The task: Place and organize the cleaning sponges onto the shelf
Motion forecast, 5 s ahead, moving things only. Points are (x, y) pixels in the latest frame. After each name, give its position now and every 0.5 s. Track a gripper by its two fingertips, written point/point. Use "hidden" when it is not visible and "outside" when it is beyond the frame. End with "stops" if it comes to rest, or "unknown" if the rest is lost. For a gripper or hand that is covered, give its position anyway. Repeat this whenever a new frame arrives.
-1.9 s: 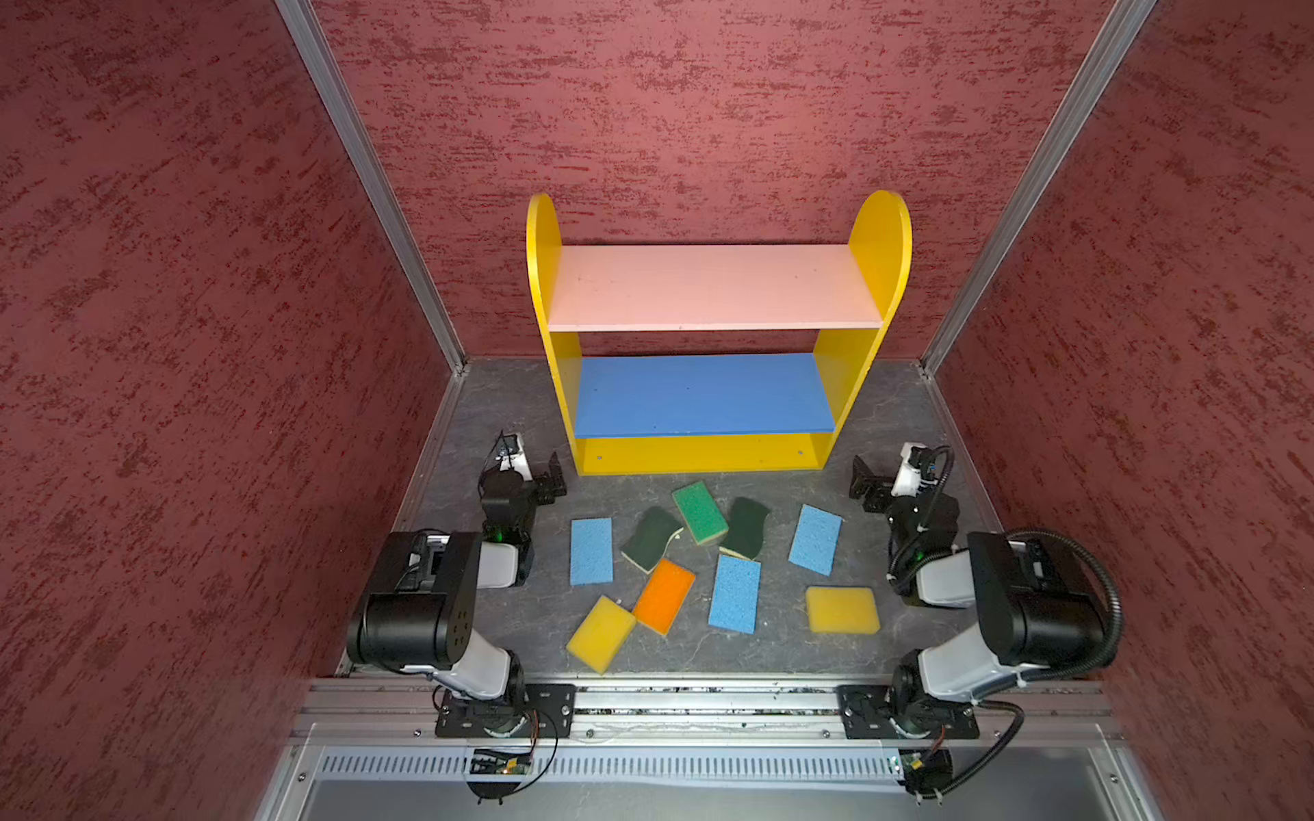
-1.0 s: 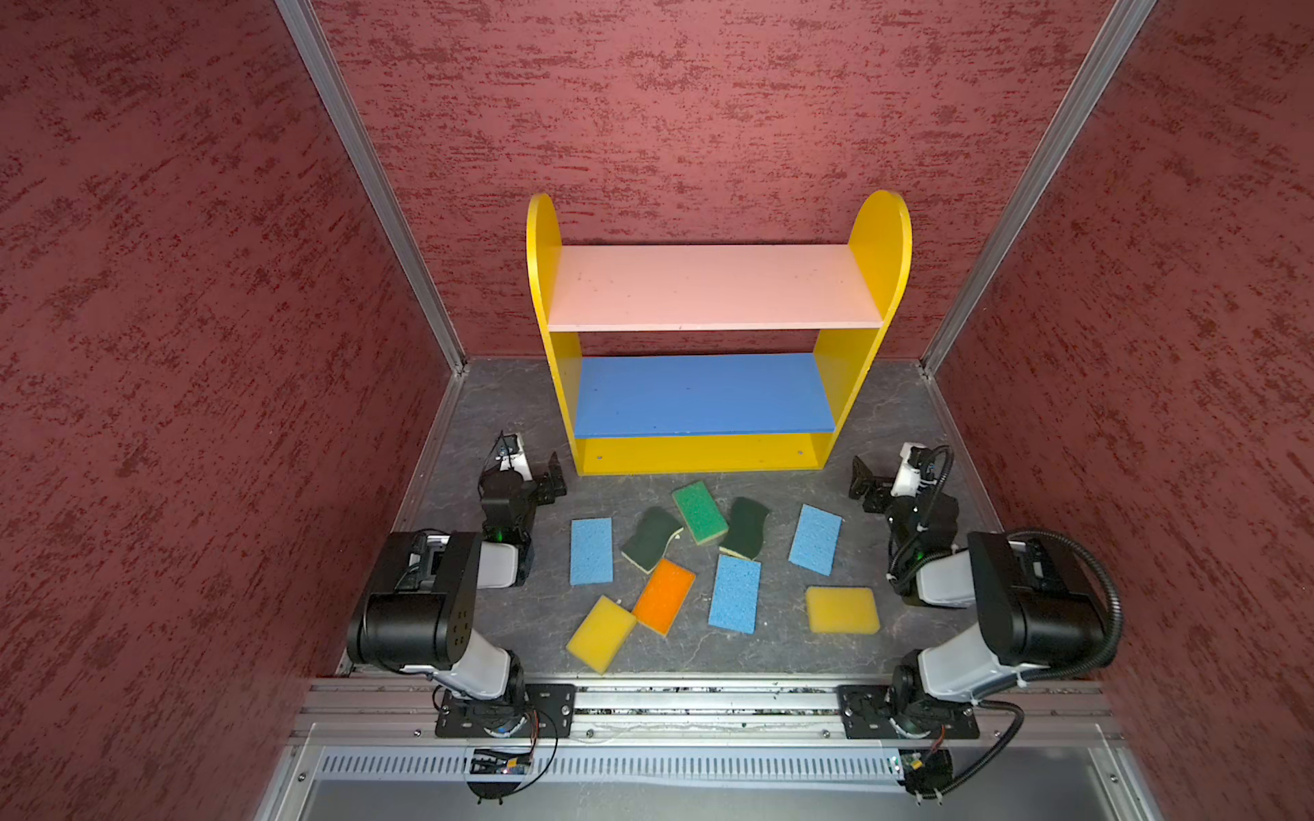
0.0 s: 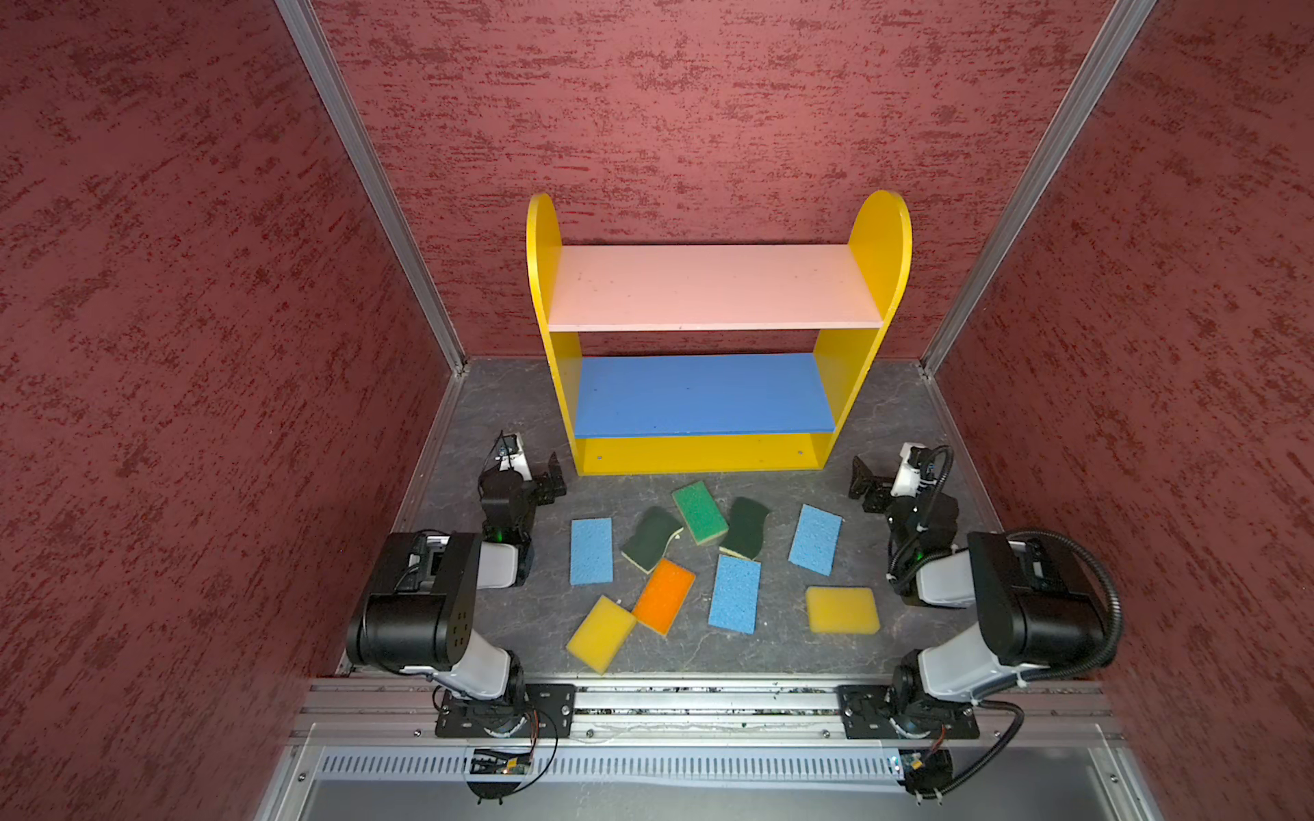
robot's left gripper: (505, 462)/(553, 455) (505, 440)/(556, 433) (517, 452)/(572, 446) (499, 472)/(554, 452) (502, 493)/(558, 472) (506, 511)/(562, 490) (513, 512)/(570, 493) (521, 506)/(576, 488) stops
robot's right gripper: (856, 457)/(902, 462) (882, 434)/(932, 443) (886, 434)/(933, 454) (849, 490)/(890, 516) (841, 534)/(876, 569) (849, 568)/(881, 617) (845, 571)/(878, 625) (838, 585)/(866, 633) (839, 589)/(863, 636) (838, 581)/(862, 626) (847, 580)/(865, 611)

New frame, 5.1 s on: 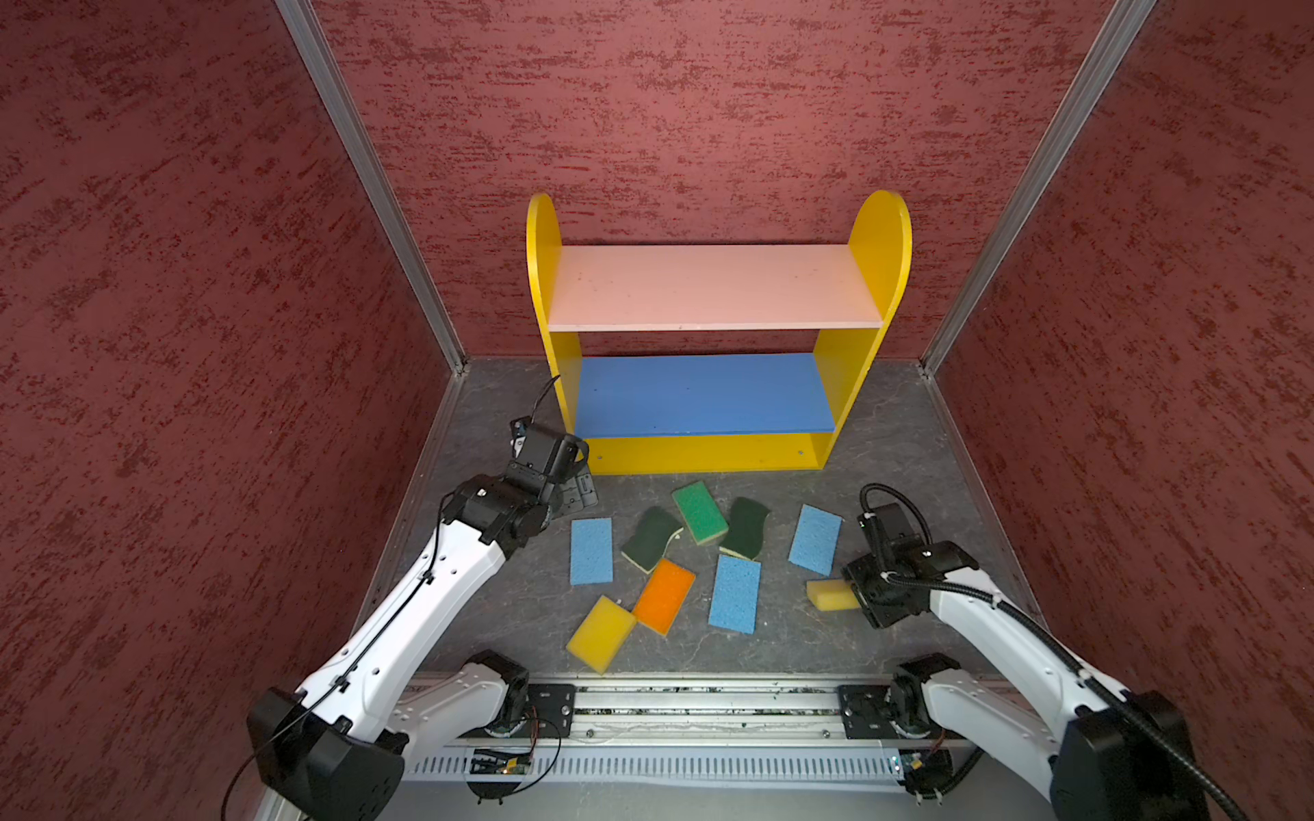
yellow sponge: (840, 595) (842, 593) (846, 583) (862, 559) (878, 549) (883, 543) (881, 542) (874, 546) (865, 548) stops
robot's right gripper: (848, 582)/(864, 609) (850, 574)/(866, 593) (852, 556)/(863, 565) (865, 532)/(872, 536) (882, 523)/(889, 526) (879, 517)/(894, 521) (876, 509)/(893, 515) (864, 513)/(879, 516) (849, 520)/(872, 522) (846, 517)/(853, 518) (852, 516)/(857, 517)

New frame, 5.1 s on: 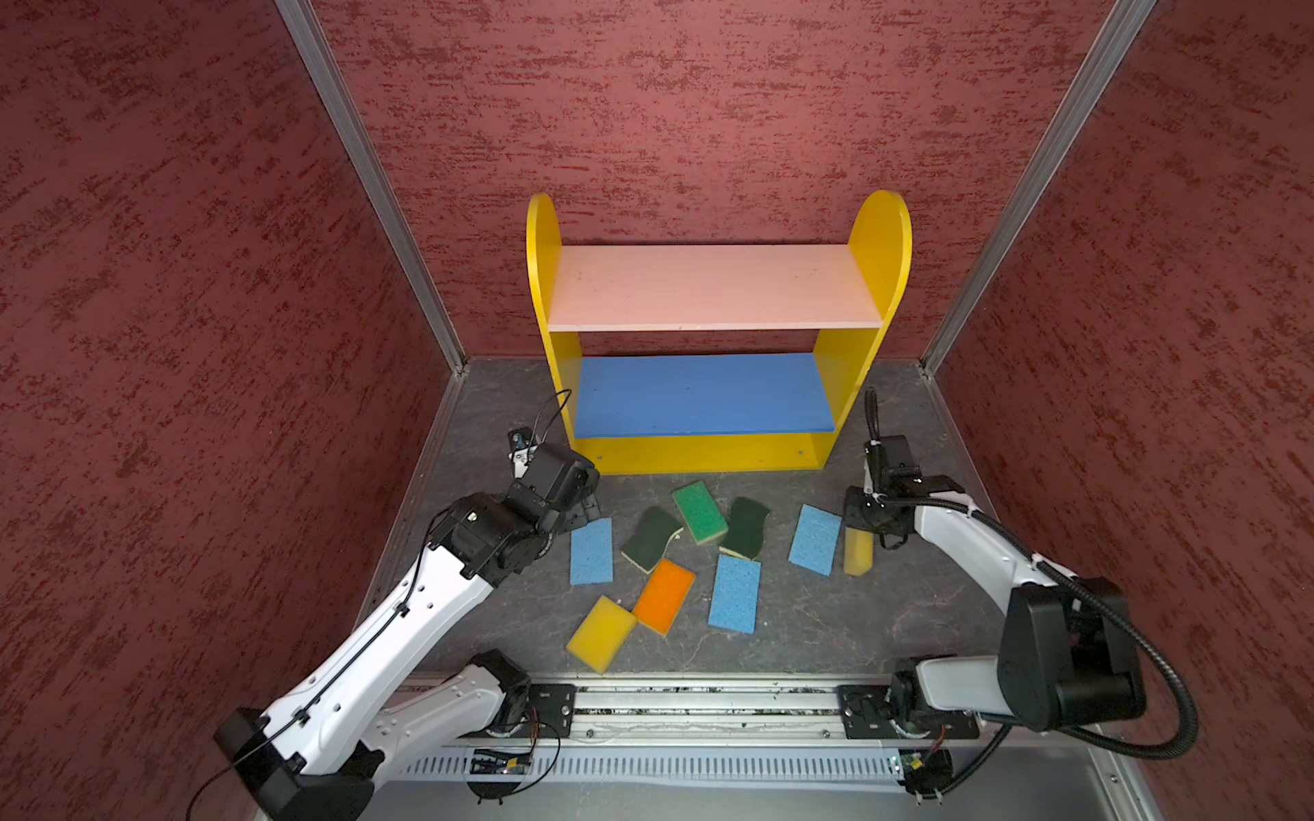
yellow sponge: (858, 546) (856, 550) (827, 538) (813, 534) (828, 541) stops
blue sponge: (815, 538) (815, 538) (799, 536) (778, 530) stops
robot's right gripper: (853, 515)/(858, 516) (852, 522)/(857, 523) (821, 511)/(824, 512) (807, 506)/(813, 508) (821, 512)/(843, 519) (830, 522)/(866, 533) (811, 534)/(851, 547) (812, 550)/(855, 565) (811, 560)/(854, 573) (809, 548)/(846, 556) (817, 552)/(840, 558)

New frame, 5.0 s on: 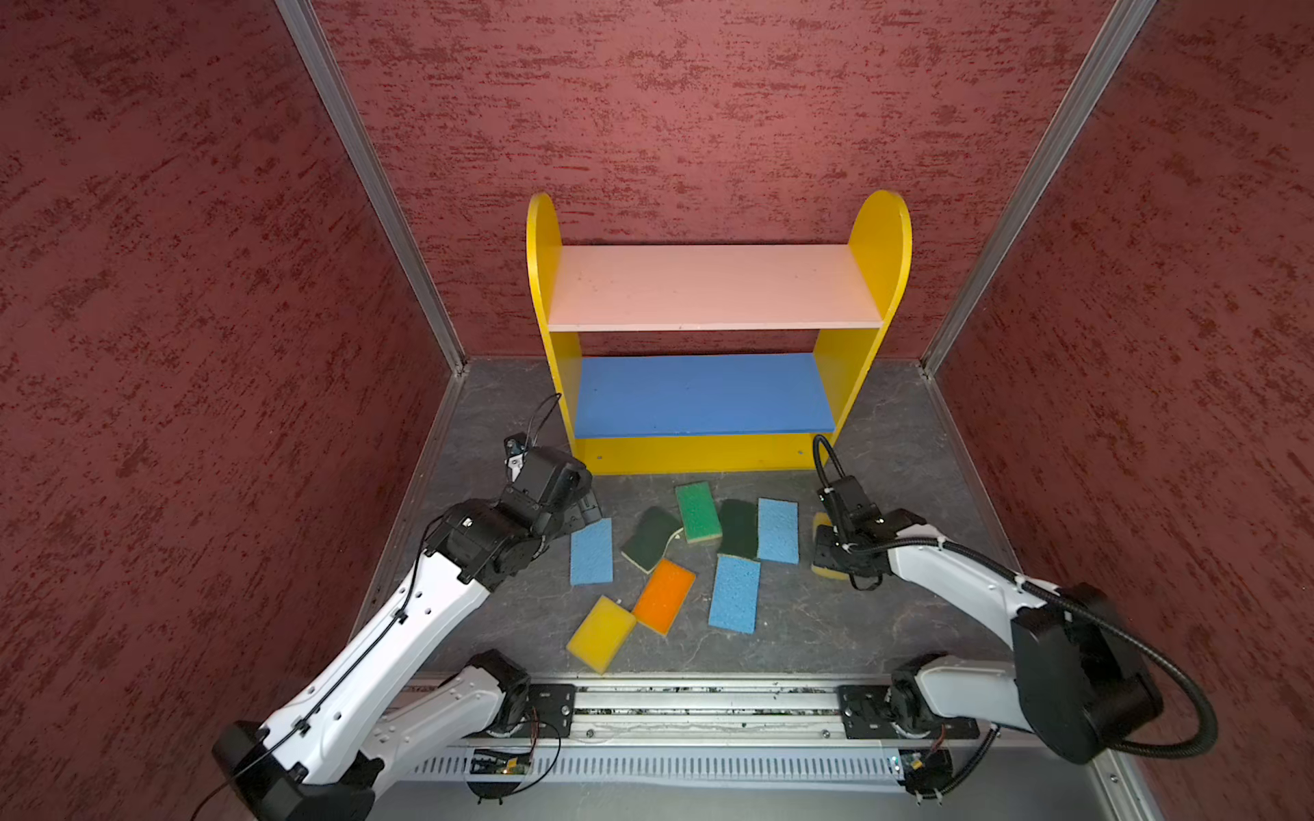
yellow sponge: (831, 546) (820, 460) (809, 374) (823, 303) (825, 270) (809, 264) (807, 265) (805, 277) stops
robot's left gripper: (529, 513)/(586, 493) (526, 501)/(585, 483) (529, 481)/(589, 466) (533, 463)/(593, 449) (539, 458)/(598, 443) (525, 458)/(583, 439) (525, 464)/(582, 443) (529, 466)/(585, 445) (532, 468)/(588, 446) (533, 469)/(589, 447) (522, 490)/(579, 468)
robot's right gripper: (816, 553)/(840, 558) (799, 493)/(823, 496) (791, 386)/(818, 386) (808, 311)/(840, 309) (813, 278)/(844, 277) (795, 279)/(825, 277) (791, 279)/(829, 276) (784, 283)/(830, 280) (783, 282)/(836, 278) (793, 280)/(848, 277) (798, 282)/(859, 279)

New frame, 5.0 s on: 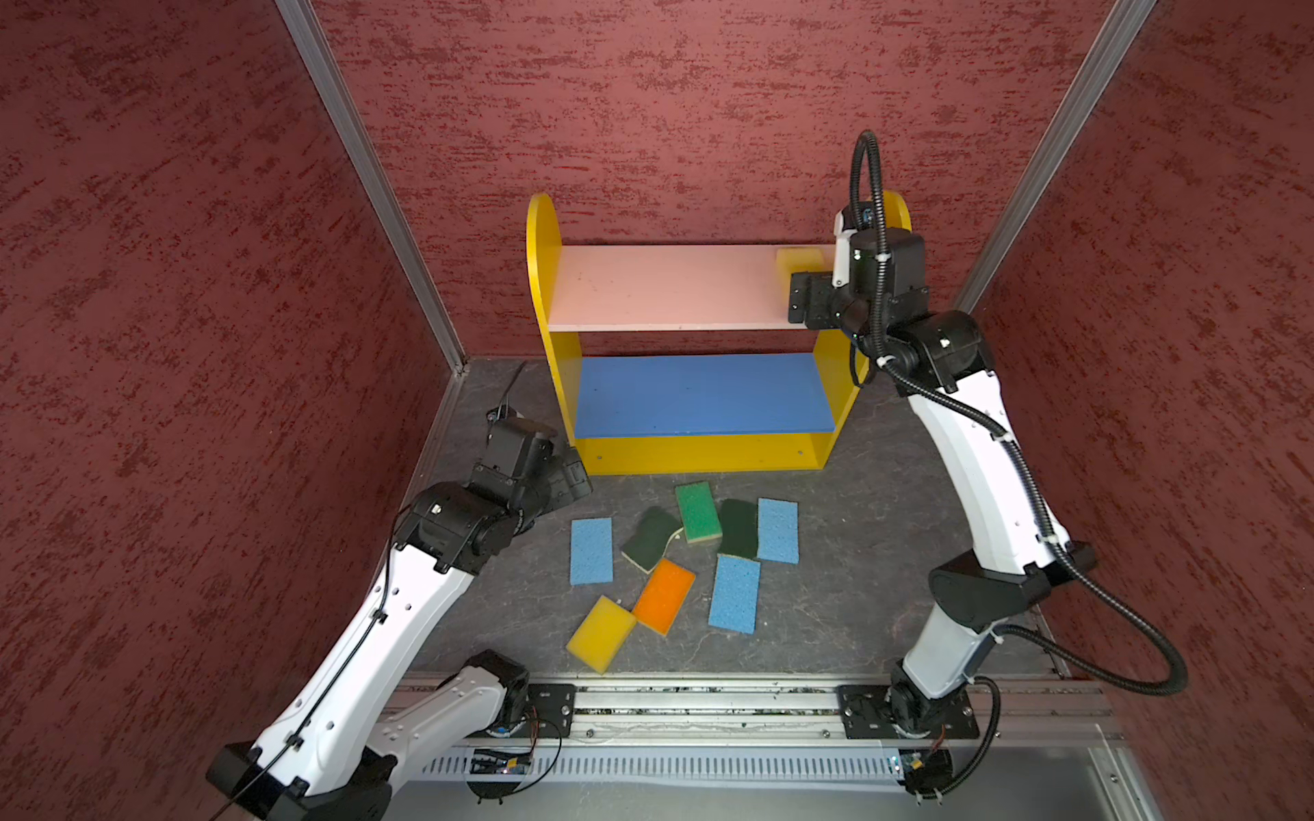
blue sponge: (591, 550) (591, 550) (591, 550) (591, 550) (591, 550) (591, 550) (593, 550) hidden hidden (651, 392) (700, 326)
robot's left gripper: (522, 490)/(579, 468) (527, 549)/(584, 535) (550, 570)/(604, 557) (560, 576)/(613, 566) (568, 576)/(620, 571) (574, 571)/(623, 569) (583, 569)/(621, 567) (578, 552)/(614, 551) (589, 508)/(630, 514) (614, 440)/(657, 452) (670, 349)/(714, 365)
robot's right gripper: (798, 282)/(860, 279) (823, 346)/(884, 345) (793, 449)/(839, 455) (798, 479)/(843, 489) (801, 484)/(845, 496) (802, 487)/(846, 502) (805, 493)/(850, 508) (805, 493)/(850, 508) (805, 492)/(850, 505) (797, 490)/(840, 503) (783, 492)/(823, 504)

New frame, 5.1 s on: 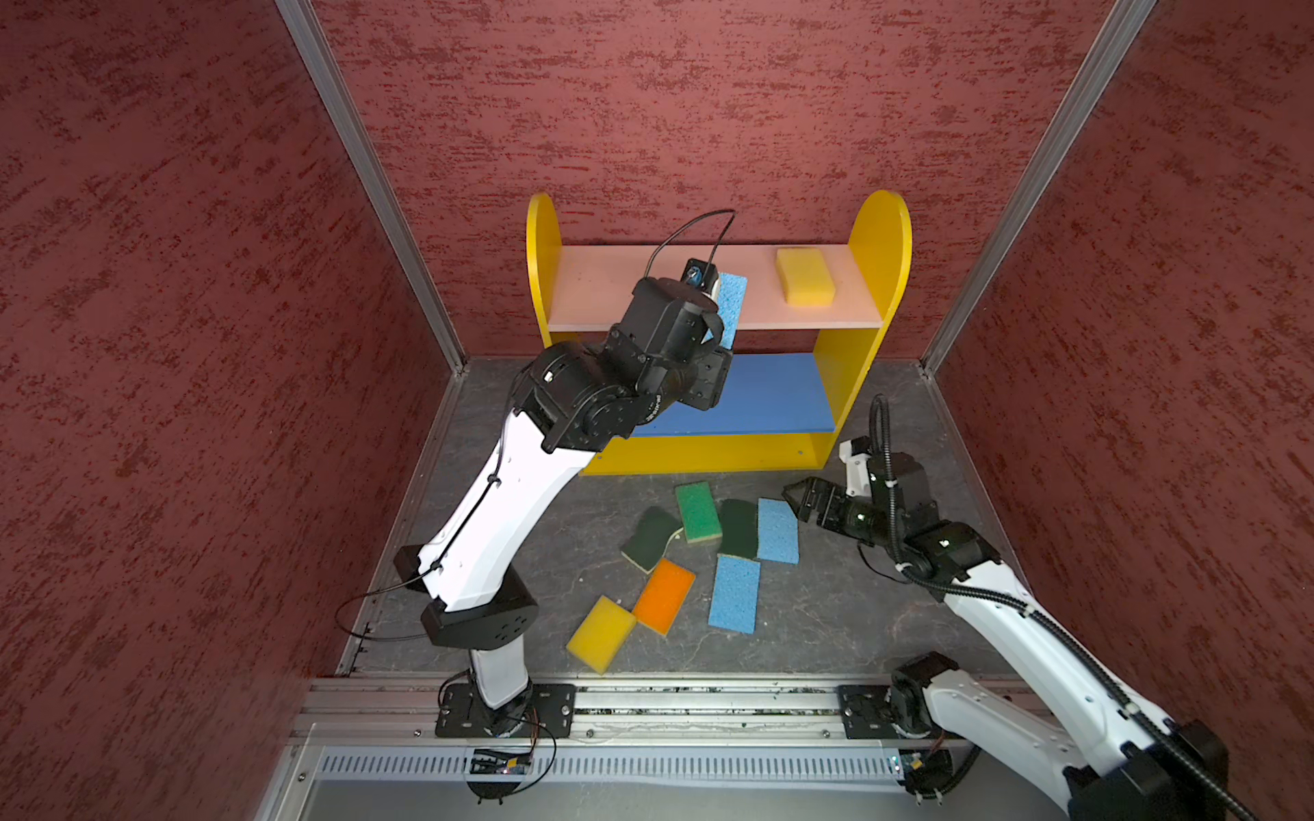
blue sponge: (712, 310) (714, 252) (711, 241) (715, 248) (719, 257) (719, 261) hidden hidden (727, 281) stops
robot's left gripper: (679, 342)/(722, 357) (687, 287)/(733, 296) (689, 276)/(735, 281) (696, 288)/(740, 292) (697, 292)/(743, 296) (691, 293)/(738, 294) (691, 291)/(742, 289) (694, 291)/(744, 287) (703, 292)/(752, 285) (694, 297)/(744, 291) (647, 343)/(707, 348)

